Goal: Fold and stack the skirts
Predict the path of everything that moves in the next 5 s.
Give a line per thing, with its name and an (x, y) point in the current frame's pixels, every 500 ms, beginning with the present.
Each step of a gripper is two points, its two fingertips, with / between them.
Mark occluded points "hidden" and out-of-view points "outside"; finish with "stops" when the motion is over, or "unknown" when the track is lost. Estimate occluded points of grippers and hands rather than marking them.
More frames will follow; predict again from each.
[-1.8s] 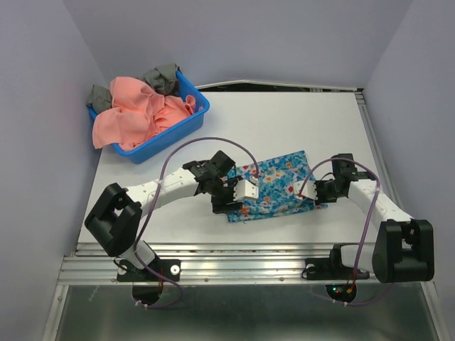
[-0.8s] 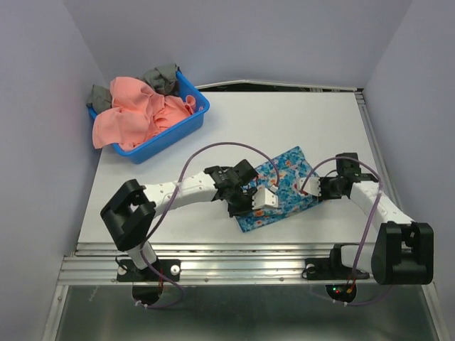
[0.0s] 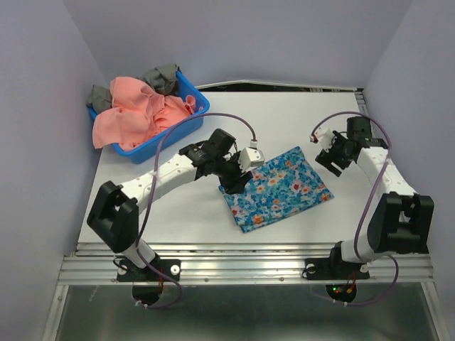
blue floral skirt: (276, 190) (276, 190) (269, 193) (255, 188) (247, 181) stops
robot's left gripper: (240, 181)/(244, 193) (240, 190)/(245, 200) (253, 204)/(255, 213) (231, 189)/(235, 198) (217, 167)/(227, 183) (194, 199)/(208, 193) (198, 196)/(210, 185) (197, 195)/(209, 183) (196, 194)/(209, 183) (200, 197)/(213, 188) (206, 199)/(218, 190)
robot's right gripper: (329, 170)/(339, 154) (313, 186)/(323, 180) (307, 189)/(314, 188) (301, 191)/(309, 192) (300, 177)/(309, 176) (291, 194)/(298, 184) (287, 198)/(291, 185) (279, 206)/(280, 194) (282, 209)/(283, 197) stops

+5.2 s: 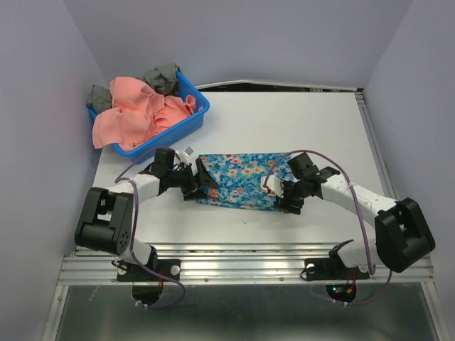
blue floral skirt: (247, 181) (247, 181) (247, 180) (249, 183) (250, 182) (253, 173) (262, 170) (262, 170) (261, 169) (259, 166) (259, 166)
robot's left gripper: (206, 195)/(219, 186) (205, 197)/(218, 187) (205, 197)/(218, 187) (205, 197)/(218, 187) (202, 179)/(217, 176) (188, 161)/(202, 175) (206, 127)/(211, 135) (211, 160)/(212, 168) (220, 189)/(221, 197) (219, 175)/(222, 193) (221, 172)/(216, 190)
robot's right gripper: (283, 212)/(283, 198) (284, 211)/(283, 202) (288, 203)/(288, 203) (290, 203)/(290, 203) (293, 210)/(293, 210) (308, 176)/(308, 175) (322, 168)/(329, 148) (311, 184)/(330, 172) (303, 173)/(321, 174) (288, 145)/(299, 144) (268, 142)/(281, 135)

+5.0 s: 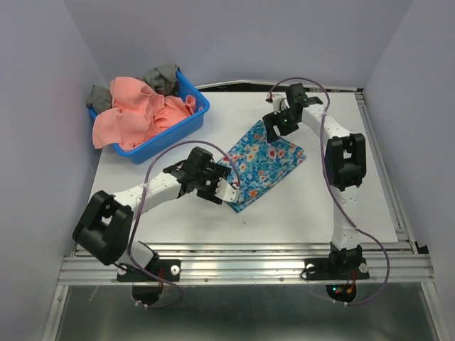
blue floral skirt: (259, 166) (259, 166) (255, 172) (251, 179) (247, 185) (244, 187) (244, 194) (246, 194) (242, 199) stops
robot's left gripper: (221, 172)/(216, 190) (223, 185)/(215, 198) (224, 187)/(223, 189) (225, 198)/(225, 198) (230, 207)/(230, 207) (236, 200)/(236, 200) (232, 217)/(232, 217) (234, 215)/(234, 215) (237, 212)/(237, 212) (239, 204)/(239, 204) (239, 188)/(239, 189)
robot's right gripper: (268, 142)/(281, 135) (258, 158)/(268, 154) (257, 160)/(266, 155) (251, 166)/(260, 161) (237, 156)/(243, 160) (222, 179)/(228, 182) (224, 149)/(234, 148) (241, 157)/(248, 157) (232, 180)/(236, 179) (230, 191)/(233, 190) (229, 191)/(232, 190)

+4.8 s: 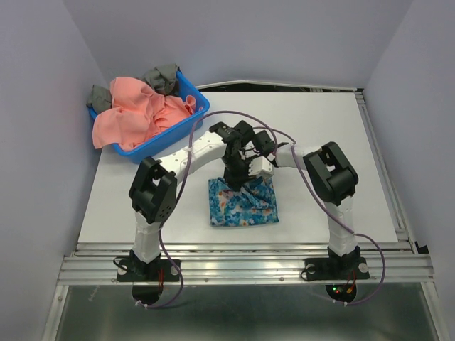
blue floral skirt: (243, 202) (242, 199) (242, 197) (245, 198) (246, 197) (247, 198) (247, 198) (247, 198) (253, 189) (257, 183) (273, 168)
robot's left gripper: (239, 190)/(238, 190) (234, 190)/(234, 191) (231, 180)/(231, 182) (243, 188)/(242, 190) (245, 179)/(244, 185) (243, 162)/(243, 174) (234, 164)/(239, 173) (232, 186)/(236, 188) (229, 177)/(235, 179) (201, 131)/(220, 141) (188, 137)/(209, 143)
robot's right gripper: (229, 191)/(232, 191) (228, 190)/(232, 189) (225, 177)/(234, 175) (232, 172)/(234, 173) (233, 179)/(233, 179) (231, 178)/(232, 178) (231, 157)/(238, 157) (251, 165)/(255, 164) (253, 190)/(260, 189) (249, 173)/(265, 167) (255, 178)/(273, 173)

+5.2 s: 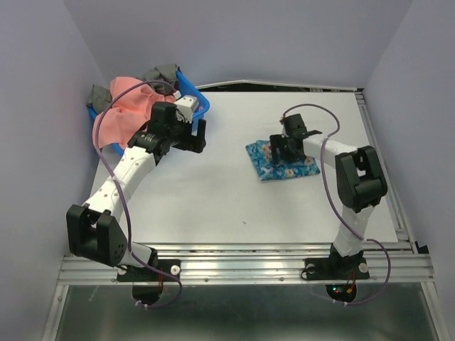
blue floral skirt: (283, 158) (308, 146) (333, 133) (337, 131) stops
salmon pink skirt: (139, 115) (139, 115) (139, 115) (139, 115) (141, 113) (148, 106) (197, 105) (237, 203) stops
robot's left gripper: (183, 137)/(205, 143) (174, 124)/(194, 130) (144, 100)/(167, 103) (111, 95)/(134, 99) (130, 107)/(132, 108) (135, 71)/(135, 71) (208, 91)/(208, 91) (223, 198)/(227, 211) (202, 166)/(211, 175) (213, 163)/(222, 170) (234, 162)/(241, 170)
robot's right gripper: (276, 161)/(294, 159) (324, 135)/(343, 136) (331, 133)/(352, 132) (316, 116)/(336, 113) (308, 117)/(329, 113) (305, 117)/(325, 113) (299, 120)/(317, 117) (299, 149)/(313, 146) (274, 173)/(283, 168) (265, 176)/(274, 172) (266, 179)/(273, 176)

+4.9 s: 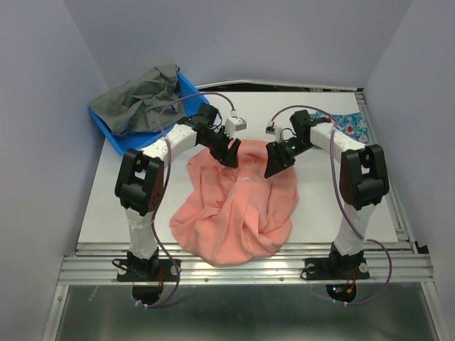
salmon pink skirt: (237, 202) (235, 202) (229, 198) (220, 191) (226, 181) (229, 181) (230, 181) (229, 180) (241, 159) (243, 166) (244, 169)
robot's left gripper: (230, 159)/(238, 167) (240, 175)/(240, 176) (211, 131)/(211, 131) (234, 135)/(234, 135) (222, 133)/(222, 133) (228, 140)/(228, 140) (229, 137)/(229, 137) (226, 133)/(226, 133) (208, 107)/(208, 107) (202, 157)/(202, 157) (209, 141)/(221, 146)
robot's right gripper: (264, 177)/(272, 174) (268, 186)/(275, 183) (268, 161)/(277, 156) (243, 157)/(254, 154) (272, 155)/(272, 155) (269, 150)/(275, 141) (254, 165)/(261, 155) (258, 171)/(258, 170) (301, 135)/(301, 135) (299, 172)/(299, 172) (294, 176)/(294, 176)

